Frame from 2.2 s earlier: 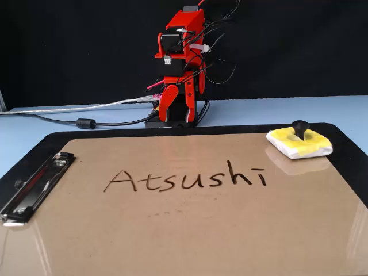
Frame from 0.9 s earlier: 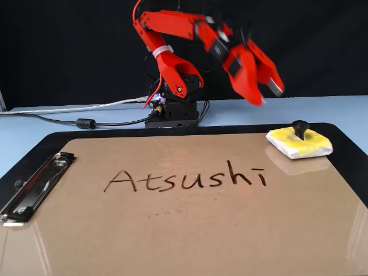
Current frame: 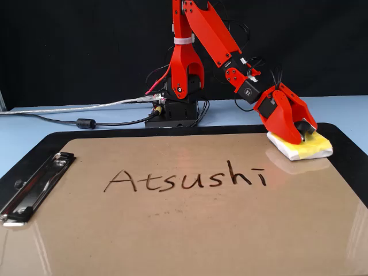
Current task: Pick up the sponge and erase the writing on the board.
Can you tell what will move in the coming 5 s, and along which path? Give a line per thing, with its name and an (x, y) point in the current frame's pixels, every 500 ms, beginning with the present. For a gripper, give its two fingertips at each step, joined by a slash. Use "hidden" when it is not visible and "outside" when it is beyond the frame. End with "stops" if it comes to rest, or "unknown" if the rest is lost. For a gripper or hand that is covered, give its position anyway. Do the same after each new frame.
yellow and white sponge with black knob: (300, 143) (265, 110) (204, 110) (135, 152) (129, 154) (122, 156) (126, 155) (111, 172) (117, 175) (144, 160) (143, 160)
red robot gripper: (301, 142)/(315, 131) (264, 110)/(280, 102) (198, 111)/(216, 108) (122, 151)/(141, 155) (114, 150)/(132, 156) (107, 150)/(123, 156) (110, 151)/(125, 157) (91, 169)/(104, 174) (97, 174)/(109, 178) (129, 161)/(141, 163) (127, 159)/(139, 162)

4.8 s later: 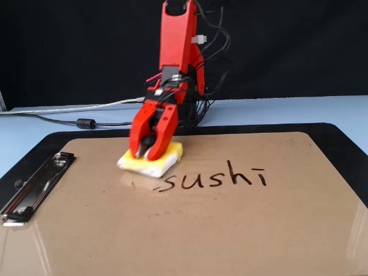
yellow and white sponge with black knob: (151, 156) (131, 165) (125, 185) (152, 179) (156, 193) (179, 163) (188, 179) (194, 183) (204, 159) (218, 169) (229, 174)
red robot gripper: (136, 157)/(148, 159) (114, 163)/(125, 166) (106, 185)/(120, 188) (138, 179)/(152, 182) (142, 196)/(157, 198) (169, 167)/(182, 168) (178, 184)/(192, 184) (185, 189)/(199, 190) (197, 163)/(210, 163) (213, 172)/(227, 170) (228, 178)/(241, 176)

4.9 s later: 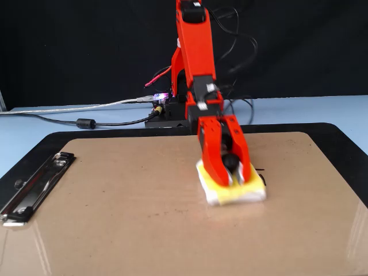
yellow and white sponge with black knob: (231, 181) (222, 147) (228, 151) (234, 155) (253, 159) (297, 177) (257, 154) (245, 154) (266, 180) (257, 146) (270, 143)
red robot gripper: (229, 185)/(243, 182) (223, 151)/(233, 149) (229, 155)/(241, 152) (235, 159)/(248, 155) (257, 162)/(269, 158) (308, 179)/(320, 172) (262, 157)/(274, 152) (249, 159)/(261, 154) (273, 184)/(287, 179) (264, 150)/(276, 145) (279, 146)/(292, 139)

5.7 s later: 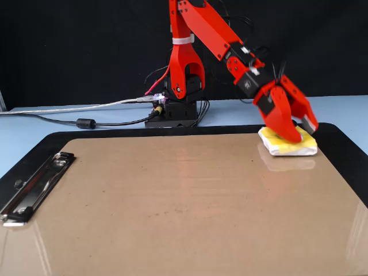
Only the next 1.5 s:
red robot gripper: (301, 141)/(314, 132) (236, 86)/(262, 78) (174, 113)/(199, 114) (169, 118)/(194, 121)

